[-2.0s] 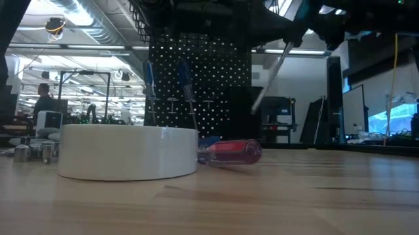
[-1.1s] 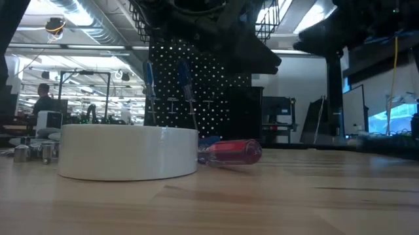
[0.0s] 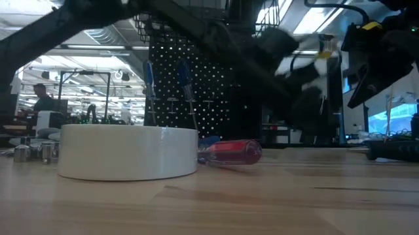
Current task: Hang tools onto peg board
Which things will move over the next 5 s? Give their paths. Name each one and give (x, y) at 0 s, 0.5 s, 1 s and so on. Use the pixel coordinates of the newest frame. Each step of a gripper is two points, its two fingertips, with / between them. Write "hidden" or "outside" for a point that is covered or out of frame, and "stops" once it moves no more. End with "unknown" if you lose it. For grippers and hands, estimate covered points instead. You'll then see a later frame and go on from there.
black and teal screwdriver: (380, 151) (380, 151) (378, 151) (384, 136) (343, 74) (310, 38) (304, 36) hidden hidden hidden (280, 25)
left gripper: (335, 136)/(321, 137) (328, 153)/(323, 157) (327, 153)/(323, 157) (320, 130)/(315, 133) (273, 72)/(269, 77) (248, 27)/(246, 33) (242, 20)/(239, 24) (239, 0)/(236, 1) (239, 0)/(236, 1) (234, 19)/(230, 24) (226, 50)/(221, 57)
right gripper: (348, 104)/(352, 108) (345, 102)/(349, 106) (348, 99)/(352, 102) (368, 8)/(375, 12) outside (360, 38)/(354, 59) (345, 39)/(340, 53) (312, 37)/(308, 55) (295, 0)/(296, 0) (286, 3)/(288, 6) (288, 9)/(291, 17)

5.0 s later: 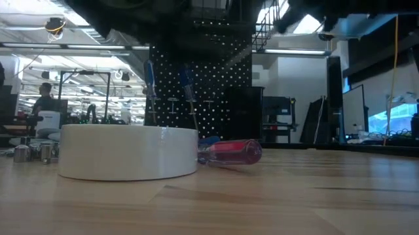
black and teal screwdriver: (280, 25) (276, 40) (272, 56) (267, 68) (261, 74) (259, 72) (260, 76) (260, 78) (257, 79) (249, 82) (239, 82)
left gripper: (226, 50)/(221, 57) (215, 58)/(210, 65) (203, 66)/(198, 73) (196, 71)/(191, 77) (194, 72)/(190, 78) (194, 72)/(189, 78) (194, 72)/(189, 78) (194, 72)/(189, 78) (193, 72)/(189, 78) (192, 75)/(185, 81) (190, 84)/(178, 87)
right gripper: (288, 9)/(291, 17) (279, 24)/(283, 33) (270, 39)/(275, 48) (262, 51)/(267, 60) (255, 58)/(261, 65) (253, 52)/(259, 59) (256, 53)/(261, 61) (264, 52)/(269, 60) (271, 54)/(275, 59) (266, 61)/(269, 64) (270, 64)/(274, 67)

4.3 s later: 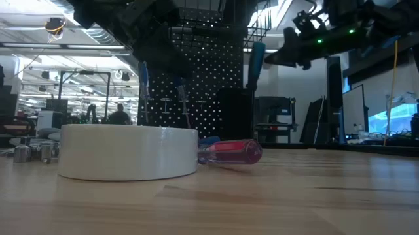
black and teal screwdriver: (253, 82) (243, 82) (233, 82) (225, 82) stops
blue and red hand tool: (202, 143) (202, 143) (202, 143) (202, 143) (202, 143) (201, 142) (197, 125) (206, 63) (207, 51) (206, 55) (242, 53)
left gripper: (193, 72)/(189, 78) (191, 81)/(181, 84) (188, 90)/(173, 90) (187, 106)/(166, 104) (189, 144)/(166, 143) (186, 149)/(174, 149) (187, 129)/(179, 131) (205, 57)/(199, 62) (209, 44)/(204, 48) (206, 39)/(200, 49) (197, 43)/(192, 54)
right gripper: (264, 59)/(267, 63) (269, 62)/(272, 66) (273, 65)/(276, 69) (276, 73)/(279, 77) (272, 93)/(275, 97) (272, 93)/(275, 97) (270, 84)/(273, 89) (258, 47)/(258, 57) (223, 34)/(224, 48) (212, 40)/(213, 48) (247, 49)/(249, 55)

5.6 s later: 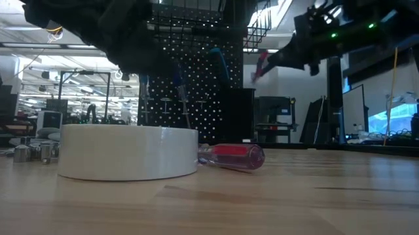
red-handled screwdriver: (224, 156) (224, 156) (224, 156) (224, 156) (224, 156) (223, 155) (223, 155) (223, 155) (220, 155) (215, 154) (213, 155)
left gripper: (179, 69)/(172, 77) (179, 69)/(171, 77) (178, 68)/(171, 76) (178, 74)/(169, 81) (179, 115)/(164, 117) (173, 143)/(157, 143) (153, 133)/(140, 134) (135, 143)/(119, 144) (129, 150)/(111, 150) stops
right gripper: (266, 59)/(269, 63) (261, 62)/(264, 67) (256, 64)/(260, 70) (256, 65)/(258, 72) (267, 72)/(265, 80) (261, 87)/(263, 92) (254, 90)/(253, 100) (228, 123)/(233, 132) (207, 140)/(215, 147) (197, 142)/(204, 149) (191, 144)/(198, 151)

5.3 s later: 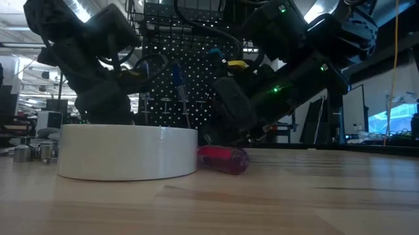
left gripper: (130, 151)/(118, 151) (130, 150)/(119, 150) (169, 123)/(158, 128) (160, 121)/(151, 128) (163, 125)/(150, 131) (149, 141)/(134, 143) (152, 126)/(140, 128) (173, 86)/(165, 90) (195, 46)/(190, 53) (199, 38)/(195, 44) (200, 37)/(196, 43)
right gripper: (191, 145)/(199, 151) (195, 144)/(204, 150) (213, 129)/(224, 138) (228, 112)/(238, 121) (231, 117)/(240, 125) (232, 119)/(241, 127) (228, 97)/(232, 107) (223, 60)/(217, 74) (217, 24)/(202, 41) (215, 14)/(200, 33) (214, 11)/(202, 32)

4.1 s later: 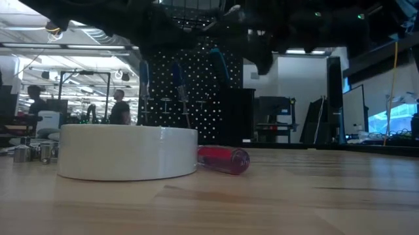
slim silver metal tool: (209, 26) (208, 26) (207, 25) (206, 25) (201, 10) (199, 17) (223, 41) (256, 58) (247, 74) (239, 89) (246, 91)
left gripper: (199, 39)/(195, 45) (199, 37)/(196, 44) (200, 36)/(196, 43) (200, 35)/(196, 42) (199, 15)/(195, 22) (191, 18)/(186, 28) (170, 42)/(163, 55) (156, 62)/(150, 71) (158, 60)/(152, 69) stops
right gripper: (216, 16)/(199, 34) (215, 13)/(201, 33) (214, 11)/(203, 31) (213, 8)/(204, 30) (192, 3)/(192, 16) (195, 8)/(195, 16) (222, 24)/(223, 31) (253, 39)/(256, 45) (247, 56)/(250, 62) (241, 73)/(243, 78) (246, 71)/(252, 76)

